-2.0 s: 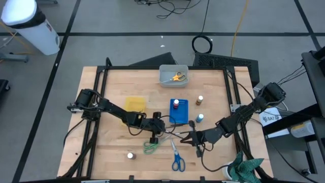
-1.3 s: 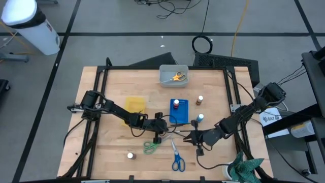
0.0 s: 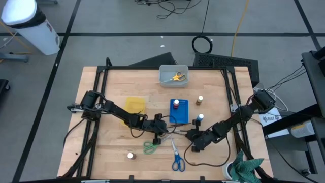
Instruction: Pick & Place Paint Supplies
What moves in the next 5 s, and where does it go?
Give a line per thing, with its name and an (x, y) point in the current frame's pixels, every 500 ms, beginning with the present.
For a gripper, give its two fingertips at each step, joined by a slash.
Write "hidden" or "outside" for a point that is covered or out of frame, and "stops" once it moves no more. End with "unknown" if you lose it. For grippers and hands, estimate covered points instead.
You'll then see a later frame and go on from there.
thin dark paintbrush: (176, 134) (174, 138) (172, 138) (169, 137) (168, 137) (156, 130) (136, 113) (134, 113) (132, 115) stops
robot's left gripper: (165, 132)/(165, 133) (169, 135)/(169, 137) (167, 132)/(167, 137) (166, 131)/(166, 139) (165, 135)/(165, 137) (160, 133)/(160, 134) (137, 113)/(138, 113) (133, 112)/(136, 113) (144, 114)/(147, 119) (156, 125)/(158, 131) (166, 124)/(168, 128)
robot's right gripper: (185, 136)/(185, 136) (182, 138)/(182, 138) (177, 138)/(177, 138) (174, 136)/(174, 136) (174, 136)/(174, 136) (177, 144)/(177, 139) (180, 145)/(179, 140) (179, 145)/(178, 140) (188, 137)/(188, 134) (185, 133)/(185, 132) (183, 135)/(183, 134)

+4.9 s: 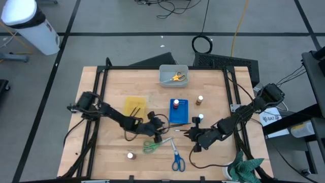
brown paintbrush: (181, 124) (181, 124) (181, 124) (181, 124) (180, 125) (177, 130) (177, 131) (180, 130) (182, 131) stops
thin black paintbrush: (173, 127) (173, 127) (173, 127) (173, 127) (173, 128) (175, 133) stops
silver-tipped paintbrush: (185, 131) (185, 131) (185, 131) (185, 131) (185, 131) (185, 131) (186, 133) (187, 133) (187, 136) stops
robot's left gripper: (166, 124)/(167, 129) (168, 125)/(168, 125) (168, 124)/(168, 124) (168, 124)/(168, 124) (169, 130)/(169, 131) (169, 138)/(169, 138) (173, 137)/(173, 137) (171, 134)/(171, 134) (168, 133)/(168, 133) stops
robot's right gripper: (183, 134)/(183, 134) (183, 136)/(183, 135) (183, 136)/(183, 135) (183, 136)/(183, 135) (183, 136)/(183, 135) (183, 136)/(183, 135) (183, 136)/(183, 135) (183, 136)/(183, 135) (188, 134)/(188, 132) (191, 132)/(191, 127) (191, 132)/(191, 129)

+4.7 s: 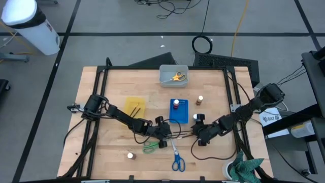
brown paintbrush: (183, 132) (183, 132) (183, 132) (184, 132) (184, 132) (183, 132) (182, 133) (180, 134) (178, 135) (177, 135) (169, 133)
blue paint bottle with white cap: (197, 118) (194, 120) (192, 121) (190, 123) stops
robot's left gripper: (168, 133)/(168, 133) (168, 133)/(168, 133) (168, 133)/(168, 134) (168, 133)/(168, 133) (168, 133)/(168, 134) (168, 133)/(168, 134) (169, 133)/(169, 134) (174, 136)/(174, 137) (173, 133)/(174, 141) (172, 131)/(173, 138) (173, 135)/(173, 135)
robot's right gripper: (190, 132)/(190, 128) (191, 132)/(191, 129) (189, 133)/(188, 130) (190, 133)/(190, 129) (193, 133)/(192, 130) (191, 131)/(191, 129) (191, 131)/(191, 131) (187, 133)/(187, 133) (186, 133)/(186, 133) (183, 134)/(183, 134) (183, 134)/(183, 134)

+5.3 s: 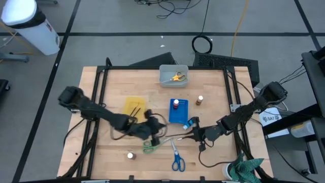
brown paintbrush: (158, 130) (139, 112) (139, 113) (139, 114) (139, 116) (138, 118) stops
blue paint bottle with white cap: (189, 123) (189, 123) (189, 123) (189, 123) (189, 123) (189, 125) (186, 125) (180, 124) (176, 125) stops
robot's left gripper: (165, 126)/(165, 126) (136, 115)/(137, 115) (133, 114)/(136, 115) (136, 115)/(142, 119) (140, 117)/(145, 122) (144, 116)/(148, 121) (149, 114)/(153, 119) (166, 116)/(168, 124) (174, 121)/(174, 130) (176, 122)/(177, 127) (176, 121)/(177, 126)
robot's right gripper: (185, 136)/(184, 134) (186, 137)/(186, 135) (186, 137)/(186, 135) (186, 132)/(186, 128) (192, 124)/(192, 116) (192, 125)/(191, 118) (192, 129)/(191, 125) (180, 126)/(179, 122) (176, 128)/(176, 123) (176, 128)/(176, 123) (175, 130)/(175, 120)

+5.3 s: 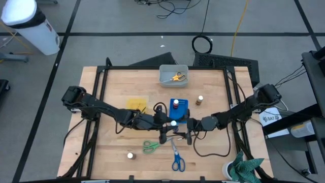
blue paint bottle with white cap: (175, 126) (174, 125) (173, 124) (175, 121) (177, 118) (179, 115) (178, 117) (175, 117) stops
robot's left gripper: (177, 121)/(178, 126) (174, 120)/(174, 129) (173, 117)/(174, 129) (174, 120)/(174, 127) (172, 115)/(172, 120) (173, 109)/(174, 114) (178, 111)/(178, 115) (179, 114)/(179, 119) (175, 112)/(175, 117) (175, 111)/(176, 115) (176, 109)/(176, 113)
robot's right gripper: (172, 132)/(172, 122) (172, 129)/(172, 125) (172, 127)/(172, 124) (172, 127)/(172, 124) (176, 126)/(176, 119) (183, 122)/(184, 114) (178, 124)/(179, 117) (176, 122)/(177, 116) (180, 121)/(181, 113) (183, 119)/(184, 112) (183, 120)/(184, 113)

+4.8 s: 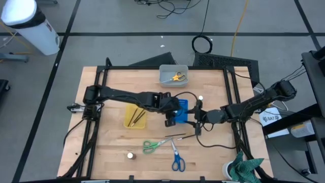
robot's left gripper: (175, 108)/(176, 113) (174, 110)/(175, 114) (173, 112)/(174, 116) (173, 108)/(175, 118) (171, 106)/(173, 119) (182, 132)/(182, 145) (181, 137)/(182, 140) (180, 139)/(180, 139) stops
robot's right gripper: (183, 120)/(184, 112) (183, 120)/(184, 113) (183, 120)/(184, 112) (183, 120)/(184, 112) (185, 133)/(184, 125) (185, 140)/(183, 132) (185, 139)/(183, 131) (188, 137)/(187, 129) (190, 136)/(189, 128) (198, 142)/(197, 135) (198, 141)/(197, 136)

